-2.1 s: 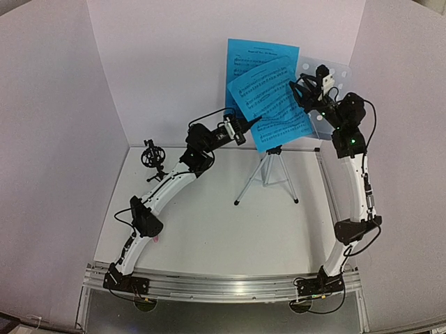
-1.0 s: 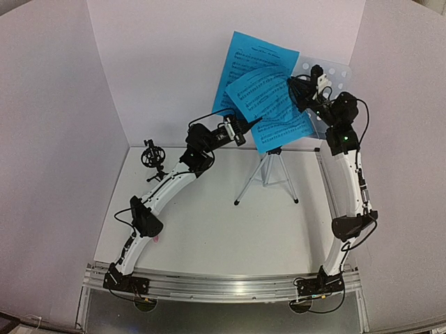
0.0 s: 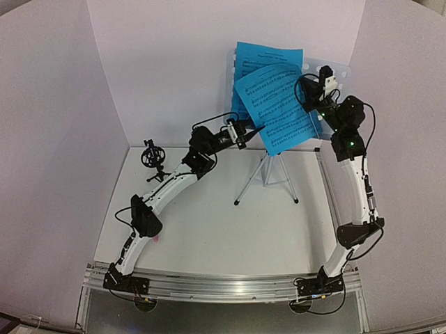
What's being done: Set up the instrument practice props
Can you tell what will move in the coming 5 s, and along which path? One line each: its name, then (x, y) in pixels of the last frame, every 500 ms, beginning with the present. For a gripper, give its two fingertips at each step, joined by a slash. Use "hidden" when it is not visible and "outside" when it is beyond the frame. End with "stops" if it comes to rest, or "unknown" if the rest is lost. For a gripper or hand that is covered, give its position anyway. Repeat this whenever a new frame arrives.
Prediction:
blue music sheet with title: (266, 83) (270, 83) (268, 83) (266, 82) (263, 80) (261, 79) (262, 80) (262, 80) (260, 84) (257, 86) (255, 88)
blue music sheet without title: (279, 107) (281, 107) (280, 107) (279, 108) (277, 111) (273, 111) (273, 111) (274, 111) (280, 113) (287, 107) (292, 93)
left gripper: (266, 126)/(257, 119) (257, 121)/(246, 107) (236, 104)/(218, 85) (236, 109)/(222, 95) (235, 108)/(224, 99) (226, 107)/(215, 98) (222, 107)/(214, 99) (216, 103)/(215, 101) (217, 110)/(216, 108) (217, 113)/(216, 111) (216, 114)/(215, 112)
right gripper: (300, 79)/(302, 77) (303, 78)/(305, 76) (301, 78)/(303, 76) (299, 79)/(301, 76) (295, 79)/(298, 78) (294, 83)/(296, 81) (293, 83)/(295, 81) (294, 83)/(296, 81) (297, 83)/(299, 81) (307, 80)/(309, 78) (320, 73)/(322, 72)

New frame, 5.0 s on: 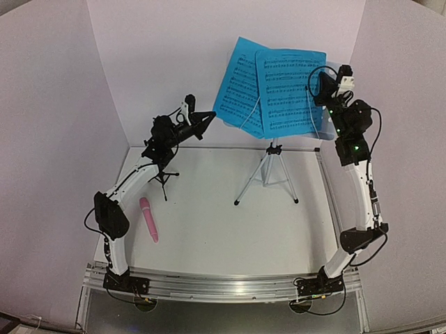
blue music sheet without title: (292, 93) (297, 89) (299, 88) (300, 87) (304, 89) (306, 90) (306, 90) (313, 90) (310, 90) (316, 90) (314, 90)
right gripper: (320, 73)/(322, 72) (326, 75)/(328, 74) (330, 78)/(332, 76) (332, 81)/(334, 80) (334, 82)/(336, 81) (334, 83)/(336, 81) (332, 83)/(334, 82) (342, 83)/(344, 82) (339, 86)/(341, 84) (346, 85)/(348, 84) (342, 90)/(347, 85)

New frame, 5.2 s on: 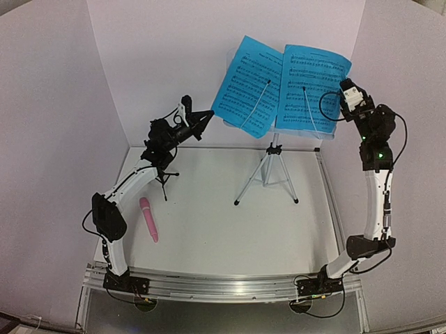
blue music sheet with title: (254, 86) (252, 87) stops
left gripper: (214, 112)/(213, 111) (214, 115)/(213, 113) (211, 107)/(206, 101) (203, 93)/(197, 82) (215, 97)/(212, 92) (221, 100)/(219, 98) (218, 100)/(217, 99) (213, 100)/(212, 99) (213, 96)/(211, 94) (216, 97)/(215, 95) (219, 99)/(217, 97)
right gripper: (340, 91)/(347, 86) (335, 101)/(354, 92) (329, 108)/(349, 102) (321, 114)/(339, 111) (318, 121)/(335, 116) (317, 126)/(333, 120) (317, 128)/(333, 122) (317, 128)/(333, 122) (313, 128)/(328, 122) (300, 128)/(314, 123) (281, 127)/(292, 124)

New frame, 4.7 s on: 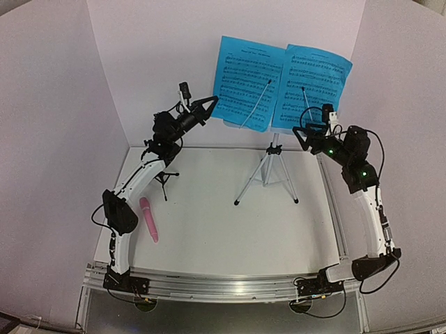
left gripper: (218, 98)/(217, 96) (220, 99)/(218, 98) (220, 99)/(218, 98) (220, 100)/(219, 99) (222, 102)/(220, 100) (224, 102)/(222, 101) (224, 102)/(222, 101) (224, 104)/(218, 100) (220, 106)/(215, 101) (216, 109)/(211, 102) (213, 111)/(207, 104)
right gripper: (293, 128)/(307, 124) (271, 125)/(280, 125) (267, 120)/(270, 118) (269, 118)/(272, 117) (272, 116)/(275, 115) (275, 115)/(277, 114) (272, 116)/(281, 113) (311, 107)/(324, 106) (324, 98)/(336, 97) (336, 89)/(347, 88) (348, 81)/(357, 79)

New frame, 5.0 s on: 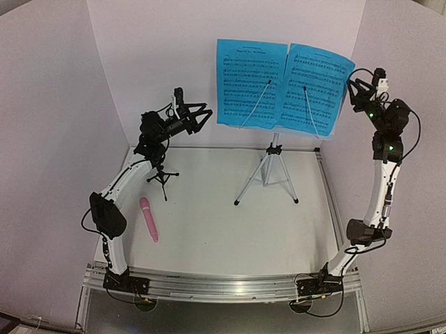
right gripper: (348, 81)/(357, 79) (347, 81)/(354, 79) (346, 82)/(351, 80) (345, 83)/(353, 81) (346, 81)/(353, 78) (346, 81)/(352, 78) (345, 81)/(352, 78) (343, 81)/(349, 78) (344, 81)/(347, 78) (346, 80)/(348, 78) (351, 77)/(353, 76)

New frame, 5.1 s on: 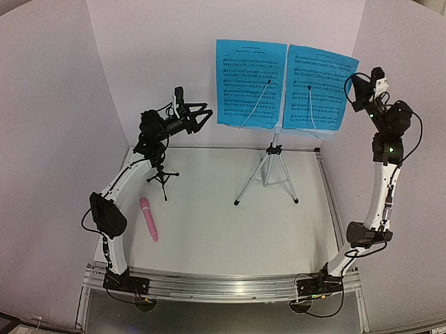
left gripper: (213, 111)/(208, 104) (213, 111)/(208, 104) (213, 111)/(208, 104) (213, 111)/(208, 104) (212, 112)/(207, 104) (203, 119)/(196, 108) (167, 141)/(157, 126) (152, 193)/(147, 184) (151, 213)/(147, 207) (152, 217)/(144, 218) (146, 213)/(137, 216)
right gripper: (351, 77)/(353, 75) (348, 81)/(350, 79) (349, 78)/(351, 77) (348, 79)/(351, 77) (347, 81)/(352, 79) (345, 90)/(357, 87) (331, 118)/(347, 114) (245, 193)/(255, 177) (215, 216)/(228, 201) (215, 212)/(228, 202) (218, 210)/(231, 201)

